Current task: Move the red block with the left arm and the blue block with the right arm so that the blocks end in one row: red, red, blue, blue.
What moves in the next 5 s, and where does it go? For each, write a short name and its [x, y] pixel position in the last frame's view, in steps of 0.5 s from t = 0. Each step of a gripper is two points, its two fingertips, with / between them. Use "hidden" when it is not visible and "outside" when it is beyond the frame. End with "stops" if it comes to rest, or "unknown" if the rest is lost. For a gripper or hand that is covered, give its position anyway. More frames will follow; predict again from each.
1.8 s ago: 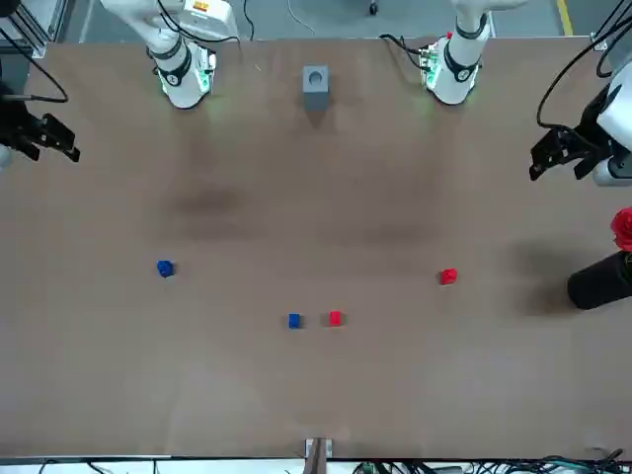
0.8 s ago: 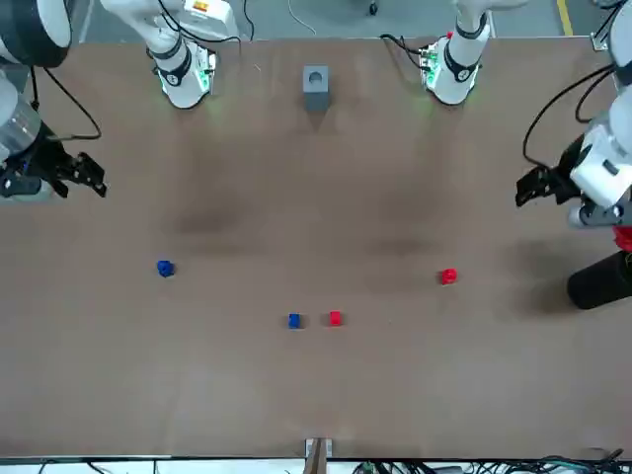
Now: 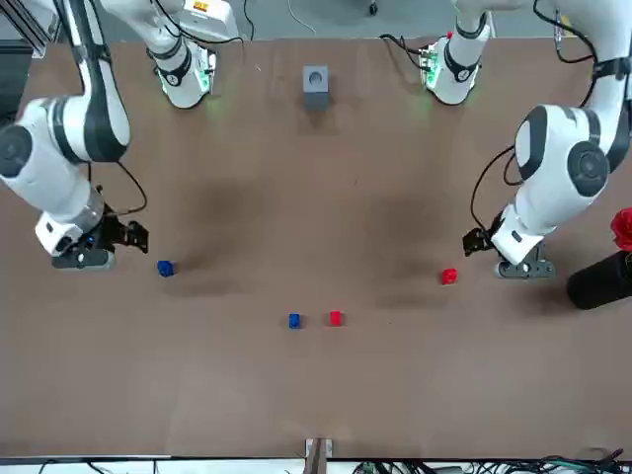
blue block: [166, 269] [166, 269] [166, 269] [166, 269] [166, 269] [166, 270] [165, 270] [165, 271] [168, 272] [175, 275] [187, 280]
red block: [448, 276] [448, 276] [448, 276] [448, 276] [449, 278] [448, 280] [439, 287] [428, 294] [414, 300] [401, 304] hidden
left gripper: [145, 252]/[118, 252] [153, 259]/[129, 259] [160, 266]/[139, 267] [168, 274]/[149, 275] [168, 272]/[153, 274] [169, 271]/[157, 274] [169, 271]/[157, 274] [169, 271]/[157, 274] [172, 272]/[160, 275] [179, 275]/[167, 277] [191, 279]/[180, 282]
right gripper: [467, 256]/[495, 256] [459, 262]/[484, 263] [451, 269]/[472, 271] [443, 276]/[461, 278] [443, 276]/[459, 279] [442, 278]/[455, 281] [433, 285]/[446, 288] [422, 292]/[435, 296] [407, 297]/[421, 302] [394, 302]/[408, 306] [381, 303]/[394, 308]

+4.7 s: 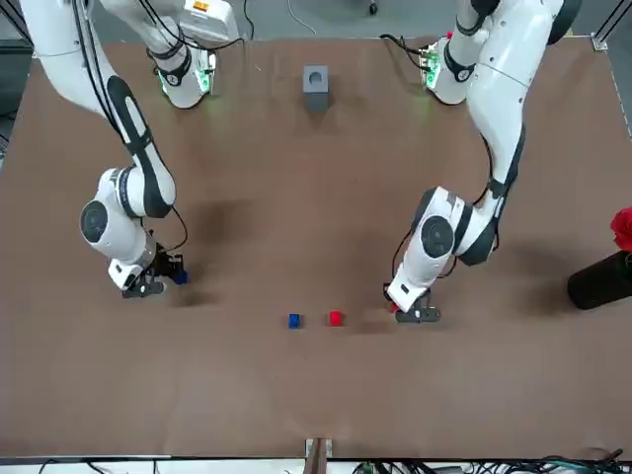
blue block: [180, 276] [193, 282] [200, 285] [215, 289] [227, 295] [236, 303] [244, 307] [251, 308] stops
red block: [395, 305] hidden hidden hidden hidden hidden [374, 315] stops
left gripper: [184, 276]/[172, 279] [196, 281]/[185, 284] [205, 285]/[194, 287] [220, 290]/[208, 290] [232, 297]/[219, 296] [242, 305]/[229, 303] [250, 310]/[237, 307] [258, 314]/[244, 309] [262, 315]/[247, 310] [267, 316]/[246, 310] [257, 309]/[229, 303]
right gripper: [388, 302]/[402, 307] [376, 303]/[389, 309] [372, 306]/[385, 312] [369, 309]/[382, 314] [368, 311]/[381, 316] [366, 312]/[382, 317] [367, 309]/[393, 314] [400, 291]/[430, 292] [448, 253]/[485, 253] [497, 207]/[539, 212] [531, 177]/[575, 184]

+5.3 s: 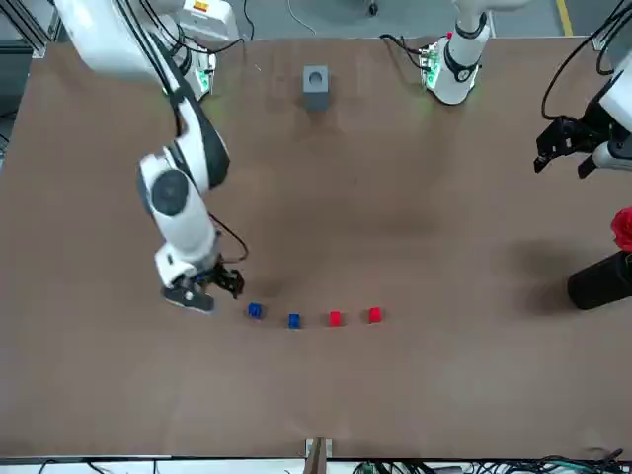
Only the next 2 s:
left gripper: [237, 298]/[205, 292] [160, 246]/[123, 239] [103, 207]/[62, 202] [81, 189]/[39, 189] [73, 180]/[30, 181]
right gripper: [537, 172]/[581, 178] [539, 186]/[584, 193] [533, 194]/[579, 199] [528, 193]/[573, 195] [534, 193]/[580, 194]

